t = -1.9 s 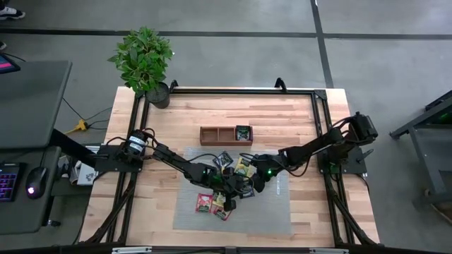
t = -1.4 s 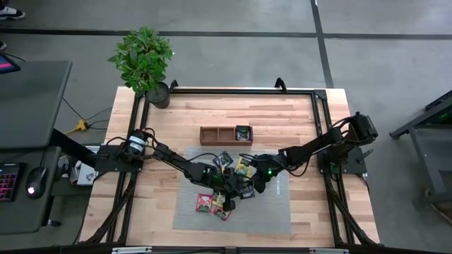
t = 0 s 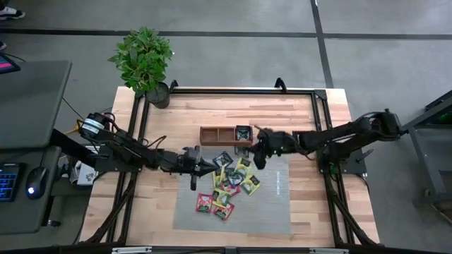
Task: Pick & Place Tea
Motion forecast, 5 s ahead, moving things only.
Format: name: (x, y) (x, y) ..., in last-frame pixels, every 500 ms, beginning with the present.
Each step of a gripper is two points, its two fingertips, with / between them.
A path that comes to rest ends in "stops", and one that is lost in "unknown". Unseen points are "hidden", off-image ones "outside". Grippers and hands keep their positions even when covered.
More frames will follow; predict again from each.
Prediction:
black tea packet: (242, 151) (244, 133) stops
robot's left gripper: (218, 168)/(218, 169) (214, 168)/(214, 168) (214, 168)/(214, 168) (214, 167)/(214, 167) (214, 168)/(214, 168) (215, 168)/(215, 168) (227, 175)/(227, 175) (242, 184)/(242, 184) (249, 191)/(249, 191) (247, 187)/(247, 187) (245, 188)/(245, 188)
robot's right gripper: (246, 149)/(246, 149) (249, 129)/(249, 129) (248, 132)/(248, 132) (247, 133)/(247, 132) (249, 134)/(252, 129) (254, 134)/(255, 132) (265, 155)/(265, 155) (268, 164)/(268, 164) (267, 166)/(269, 163) (267, 166)/(269, 163) (266, 171)/(269, 168)

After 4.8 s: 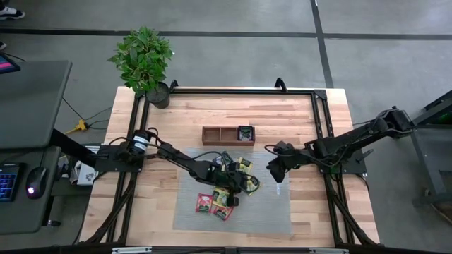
yellow tea packet: (250, 184) (250, 184) (250, 184) (250, 184) (250, 184) (250, 185) (249, 185) (250, 176) (248, 151) (238, 132) (230, 126)
robot's left gripper: (246, 188)/(246, 188) (245, 188)/(245, 188) (245, 188)/(245, 188) (245, 187)/(245, 187) (245, 188)/(245, 188) (247, 192)/(247, 192) (251, 186)/(251, 186) (234, 173)/(234, 173) (220, 165)/(220, 165) (212, 161)/(212, 161) (212, 163)/(212, 163)
robot's right gripper: (266, 168)/(268, 165) (262, 179)/(266, 175) (254, 186)/(259, 181) (253, 186)/(258, 183) (255, 183)/(255, 182) (256, 182)/(256, 182) (256, 181)/(256, 181) (253, 175)/(253, 175) (255, 151)/(255, 151) (243, 126)/(243, 126) (233, 123)/(233, 123)

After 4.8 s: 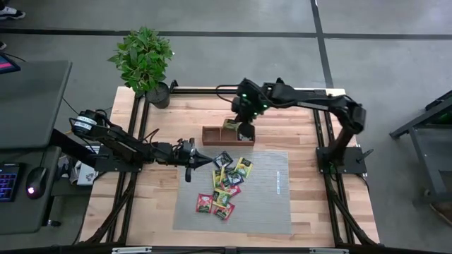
robot's left gripper: (212, 161)/(212, 161) (212, 163)/(212, 163) (212, 163)/(212, 163) (212, 166)/(212, 166) (211, 168)/(211, 168) (214, 170)/(214, 170) (229, 174)/(229, 174) (239, 181)/(239, 181) (240, 179)/(240, 179) (238, 176)/(238, 176) (237, 175)/(237, 175)
robot's right gripper: (234, 122)/(234, 122) (233, 126)/(233, 126) (231, 126)/(231, 125) (232, 129)/(233, 125) (243, 150)/(245, 143) (244, 164)/(245, 158) stops

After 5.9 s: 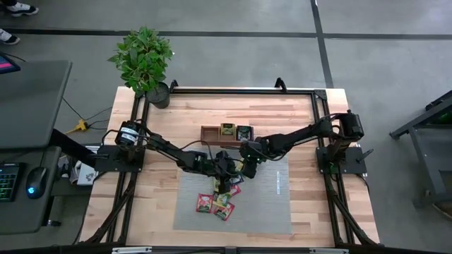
grey mat: (232, 190) (232, 190) (231, 195) (231, 195) (231, 195) (231, 195) (231, 195) (231, 198) (231, 202) (230, 205) (230, 206)
red tea packet: (204, 203) (204, 203) (202, 207) (203, 206) (203, 206) (203, 206) (203, 206) (202, 209) (200, 212) (199, 216) (198, 217)
red tea packet: (223, 210) (223, 210) (221, 214) (222, 214) (222, 214) (222, 214) (222, 214) (221, 217) (219, 221) (218, 224) (218, 225)
red tea packet: (231, 188) (231, 188) (230, 192) (232, 193) (232, 193) (232, 193) (232, 193) (232, 196) (231, 200) (230, 204) (230, 205)
yellow tea packet: (221, 198) (221, 198) (219, 202) (220, 202) (220, 202) (220, 202) (220, 202) (219, 205) (218, 209) (216, 212) (216, 213)
yellow tea packet: (220, 181) (220, 181) (219, 184) (220, 183) (220, 183) (220, 182) (220, 182) (220, 185) (219, 188) (218, 191) (218, 192)
black tea packet: (223, 160) (223, 160) hidden hidden hidden hidden (222, 164) (221, 166) (220, 170) (220, 173) (220, 174)
black tea packet: (234, 177) (234, 177) (234, 179) (234, 179) (235, 179) (235, 179) (235, 179) (235, 181) (235, 185) (235, 188) (235, 189)
robot's left gripper: (237, 175)/(237, 175) (236, 175)/(236, 175) (236, 175)/(236, 175) (236, 175)/(236, 175) (237, 176)/(237, 176) (245, 162)/(245, 162) (245, 158)/(245, 158) (247, 164)/(247, 164) (243, 169)/(243, 169) (242, 177)/(242, 177) (242, 177)/(242, 177)
robot's right gripper: (244, 165)/(248, 158) (248, 165)/(250, 161) (248, 164)/(248, 164) (246, 157)/(246, 157) (247, 153)/(247, 153) (257, 160)/(257, 160) (258, 160)/(258, 160) (259, 160)/(259, 160) (258, 158)/(259, 158) (252, 164)/(254, 162) (248, 167)/(253, 163)

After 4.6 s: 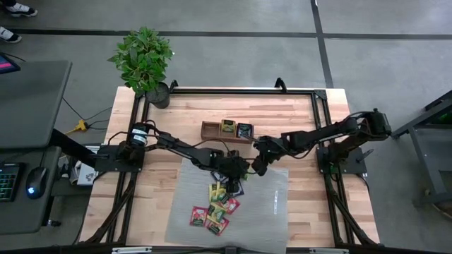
robot's left gripper: (242, 177)/(242, 177) (242, 177)/(242, 177) (241, 177)/(241, 177) (241, 177)/(241, 177) (241, 177)/(241, 177) (241, 177)/(241, 177) (242, 177)/(242, 177) (242, 178)/(242, 178) (240, 179)/(240, 179) (233, 180)/(233, 180) (230, 177)/(230, 177)
robot's right gripper: (252, 165)/(254, 162) (247, 168)/(252, 163) (249, 168)/(254, 163) (248, 169)/(251, 165) (250, 167)/(250, 167) (250, 169)/(250, 168) (249, 170)/(250, 166) (247, 172)/(248, 170) (248, 170)/(249, 170) (250, 169)/(250, 169) (252, 162)/(252, 162)

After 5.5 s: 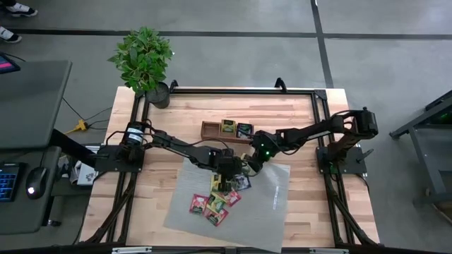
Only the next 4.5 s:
yellow tea packet: (246, 163) (248, 159) (250, 156) (259, 147) (252, 139) (244, 121) (236, 123) (228, 126) stops
robot's left gripper: (230, 177)/(230, 177) (229, 177)/(229, 177) (229, 176)/(229, 176) (232, 169)/(232, 169) (233, 145)/(233, 145) (227, 134)/(227, 134) (208, 135)/(208, 135) stops
robot's right gripper: (252, 160)/(252, 160) (252, 160)/(252, 160) (253, 155)/(253, 155) (262, 148)/(262, 148) (256, 139)/(256, 139) (248, 121)/(248, 121) (239, 122)/(239, 122) (230, 122)/(230, 122) stops

